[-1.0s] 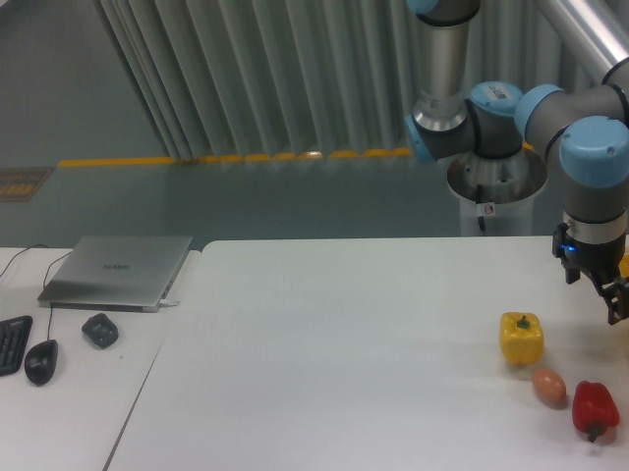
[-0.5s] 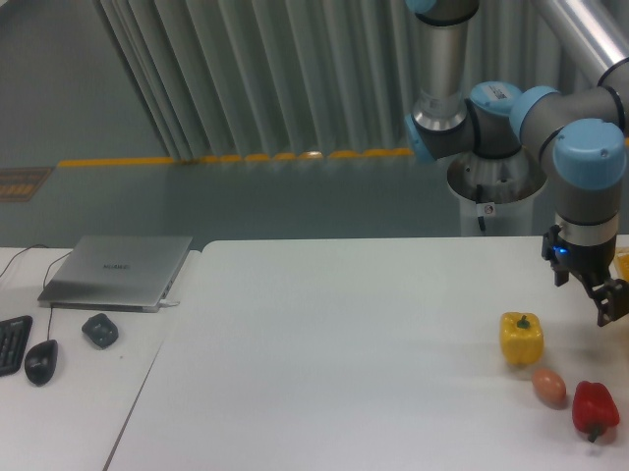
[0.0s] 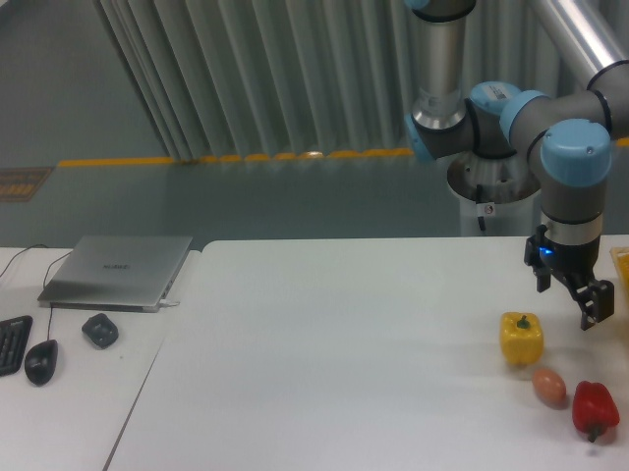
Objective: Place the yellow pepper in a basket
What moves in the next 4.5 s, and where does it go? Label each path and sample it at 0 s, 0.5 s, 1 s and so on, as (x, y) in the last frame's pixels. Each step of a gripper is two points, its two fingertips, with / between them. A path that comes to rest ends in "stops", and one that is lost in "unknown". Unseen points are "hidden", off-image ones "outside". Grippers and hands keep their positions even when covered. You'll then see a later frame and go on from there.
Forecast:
yellow bell pepper: (522, 339) (522, 339) (522, 339) (522, 339) (523, 338) (526, 336) (562, 331) (627, 330) hidden hidden
gripper: (587, 325)/(545, 292) (558, 329)/(518, 295) (541, 343)/(505, 307) (542, 345)/(507, 309) (538, 349)/(505, 312) (535, 341)/(517, 321) (574, 327)/(551, 310) outside outside outside

